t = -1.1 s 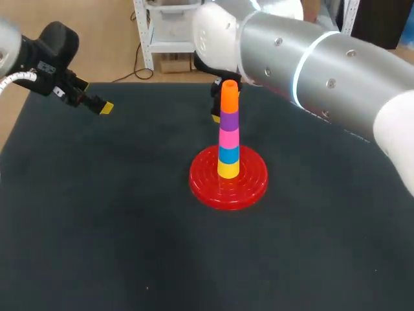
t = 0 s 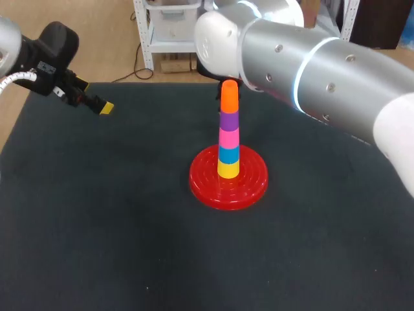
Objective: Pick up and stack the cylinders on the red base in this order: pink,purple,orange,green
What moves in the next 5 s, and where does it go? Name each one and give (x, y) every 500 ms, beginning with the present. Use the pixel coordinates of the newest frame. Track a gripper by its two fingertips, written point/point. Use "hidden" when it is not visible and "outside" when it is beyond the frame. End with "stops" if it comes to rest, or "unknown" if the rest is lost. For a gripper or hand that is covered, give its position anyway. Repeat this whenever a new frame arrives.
green cylinder: hidden hidden hidden hidden hidden hidden (223, 60) (228, 67) (231, 70) (229, 73) (230, 75)
robot's right gripper: (226, 119)/(232, 111) (226, 122)/(232, 112) (226, 125)/(233, 114) (232, 114)/(235, 108) (232, 74)/(234, 67) (221, 42)/(222, 34) (223, 57)/(223, 49) (228, 62)/(228, 55) (232, 67)/(231, 59) (230, 70)/(230, 61) (231, 74)/(231, 65)

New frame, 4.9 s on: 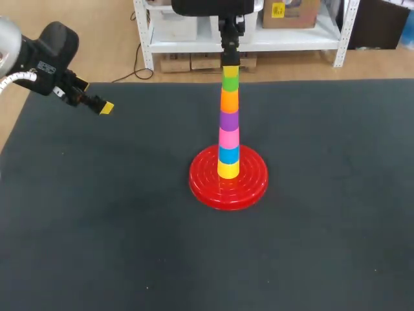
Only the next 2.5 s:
robot's right gripper: (231, 74)/(231, 65) (231, 72)/(231, 63) (228, 78)/(228, 70) (221, 78)/(220, 61) (216, 68)/(210, 37) (217, 64)/(210, 30)

